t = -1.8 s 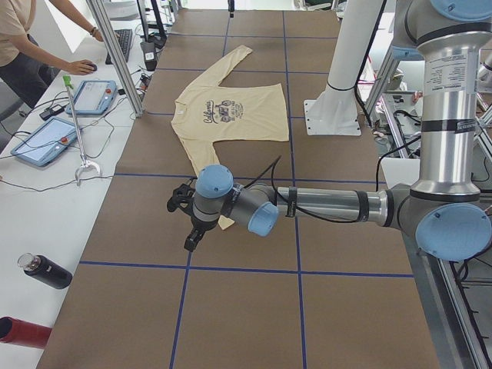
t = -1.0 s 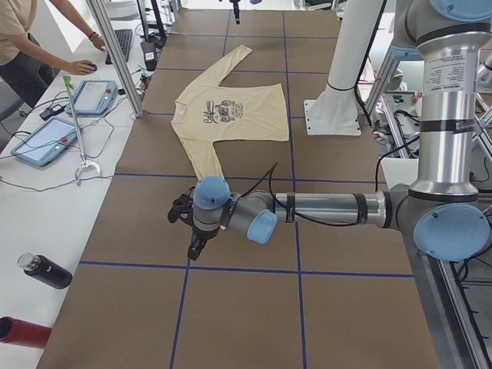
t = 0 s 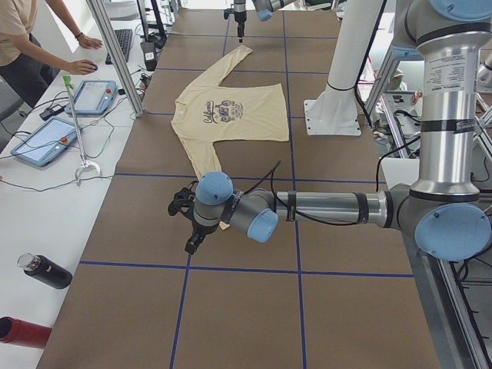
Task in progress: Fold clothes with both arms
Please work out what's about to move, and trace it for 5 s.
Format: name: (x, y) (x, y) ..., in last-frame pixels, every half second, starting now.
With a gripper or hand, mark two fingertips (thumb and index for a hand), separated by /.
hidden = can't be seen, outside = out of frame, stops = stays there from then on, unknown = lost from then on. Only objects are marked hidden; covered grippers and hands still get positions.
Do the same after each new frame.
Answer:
hand in image (person's left) on the right: (89, 48)/(101, 48) (99, 44)/(110, 43) (109, 40)/(119, 39) (115, 37)/(125, 36) (105, 39)/(113, 38) (95, 42)/(102, 42) (84, 53)/(94, 52) stops
robot's right gripper: (241, 43)/(243, 37) (241, 45)/(243, 39) (242, 46)/(244, 40) (242, 47)/(243, 43) stops

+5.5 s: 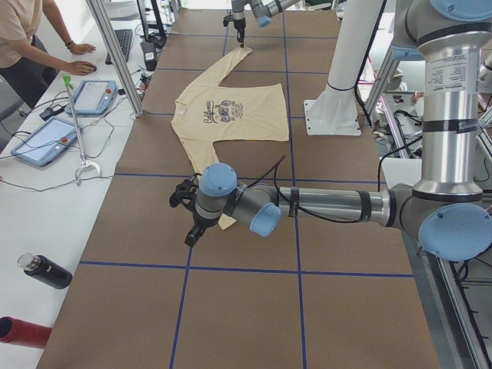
reacher stick with green handle: (79, 135) (79, 135) (79, 135) (79, 135) (79, 135) (79, 135) (77, 133) (74, 130) (39, 51) hidden hidden
hand in image (person's right) on the left: (88, 63)/(95, 66) (88, 63)/(95, 66) (85, 61)/(93, 64) (81, 58)/(89, 61) (77, 56)/(85, 59) (72, 68)/(72, 78) (66, 71)/(66, 82) (60, 69)/(64, 77) (57, 54)/(64, 65) (59, 41)/(66, 51) (61, 27)/(67, 35)
hand in image (person's left) on the right: (84, 53)/(94, 52) (84, 53)/(94, 52) (84, 53)/(94, 52) (84, 53)/(94, 52) (83, 53)/(92, 51) (56, 51)/(63, 51) (43, 52)/(49, 54) (37, 56)/(43, 60) (43, 50)/(49, 54) outside outside
robot's left gripper: (193, 241)/(209, 220) (194, 242)/(210, 220) (194, 241)/(210, 220) (194, 241)/(210, 220) (194, 241)/(210, 220) (201, 231)/(215, 210) (214, 221)/(224, 202) (220, 234)/(228, 215) (220, 231)/(224, 221) stops
robot's right gripper: (242, 48)/(243, 46) (240, 45)/(240, 44) (227, 57)/(227, 57) (208, 85)/(209, 85) (200, 104)/(200, 104) (193, 113)/(200, 109) (199, 104)/(211, 99) (208, 84)/(218, 79) (210, 77)/(219, 72) stops

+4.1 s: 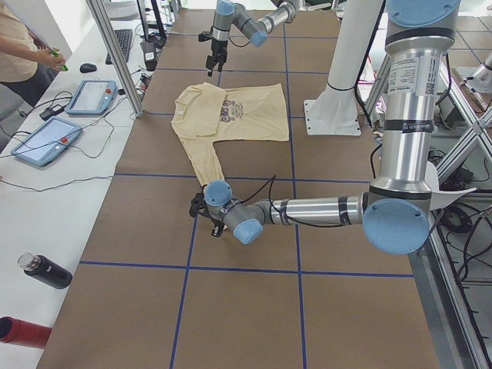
hand in image (person's right) on the left: (57, 52)/(65, 63) (59, 38)/(66, 48) (62, 25)/(68, 32) (64, 11)/(69, 17) outside outside outside outside outside outside outside
robot's left gripper: (220, 231)/(224, 221) (223, 230)/(227, 220) (224, 230)/(227, 222) (228, 211)/(228, 210) (218, 150)/(218, 150) (215, 95)/(215, 95) (206, 65)/(206, 64) (202, 61)/(202, 60) (204, 70)/(200, 54) (216, 93)/(213, 74) (227, 110)/(228, 90)
robot's right gripper: (210, 76)/(219, 72) (210, 76)/(219, 71) (210, 76)/(220, 71) (209, 71)/(219, 67) (211, 55)/(218, 49) (219, 40)/(223, 33) (226, 35)/(229, 27) (228, 35)/(230, 27) (230, 39)/(233, 33) (238, 56)/(245, 53) (263, 71)/(271, 68)

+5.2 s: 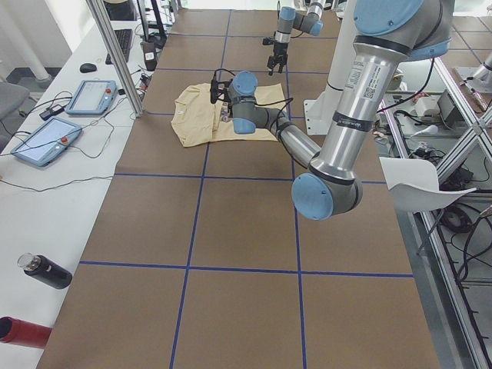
robot's left gripper: (229, 112)/(230, 93) (228, 111)/(230, 90) (229, 109)/(230, 89) (229, 110)/(230, 90) (229, 110)/(230, 90) (230, 112)/(230, 92) (263, 127)/(259, 110) (292, 137)/(286, 124) (296, 138)/(291, 128) (290, 139)/(284, 130) (289, 140)/(283, 131)
robot's right gripper: (273, 77)/(282, 75) (282, 83)/(290, 79) (280, 85)/(288, 82) (276, 86)/(284, 83) (276, 86)/(281, 84) (278, 84)/(278, 84) (281, 82)/(281, 82) stops

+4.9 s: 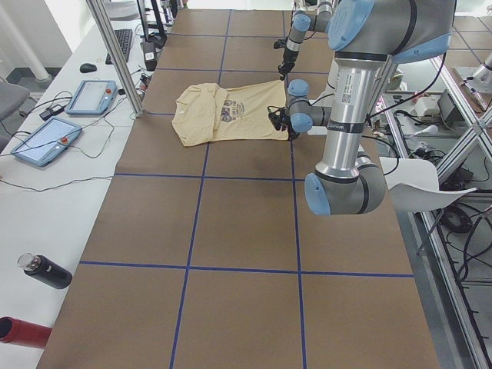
yellow long-sleeve shirt: (230, 113) (230, 113) (230, 113) (230, 113) (232, 111) (237, 110) (242, 110) (234, 110) (227, 111) (220, 111) (220, 111)
robot's left gripper: (289, 140)/(283, 131) (289, 140)/(284, 132) (289, 141)/(285, 134) (288, 140)/(286, 136) (291, 133)/(291, 133) (294, 123)/(294, 123) (296, 118)/(296, 118) (265, 111)/(265, 111) (227, 112)/(227, 112) (208, 117)/(208, 117) (196, 125)/(196, 125)
robot's right gripper: (282, 80)/(282, 80) (282, 80)/(282, 80) (282, 80)/(282, 80) (281, 80)/(282, 80) (282, 79)/(282, 78) (292, 76)/(292, 76) (296, 73)/(296, 73) (271, 65)/(271, 65) (240, 60)/(240, 60) (223, 64)/(223, 64) (212, 74)/(213, 74)

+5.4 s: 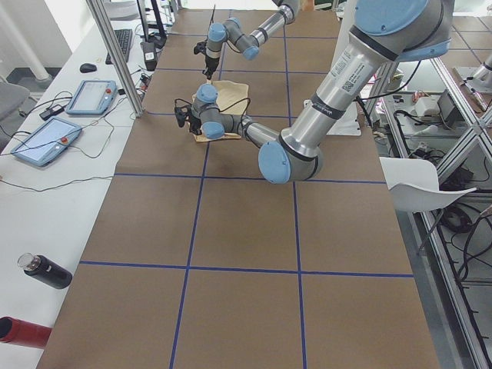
yellow long-sleeve shirt: (221, 111) (221, 111) (221, 111) (221, 111) (221, 111) (225, 109) (234, 106) (243, 103) (249, 102) stops
robot's left gripper: (192, 131)/(192, 131) (192, 133)/(192, 133) (190, 135)/(189, 131) (183, 134)/(182, 130) (183, 135)/(181, 130) (183, 135)/(182, 131) (183, 136)/(182, 131) (189, 124)/(187, 120) (208, 106)/(206, 101) (227, 107)/(224, 101) (243, 123)/(239, 117)
robot's right gripper: (209, 79)/(210, 79) (206, 82)/(208, 80) (197, 78)/(204, 72) (213, 72)/(221, 68) (232, 81)/(241, 78) (239, 87)/(247, 84) (242, 86)/(244, 85) (261, 82)/(261, 82) (293, 82)/(294, 82) (301, 77)/(305, 75) (264, 64)/(274, 59)

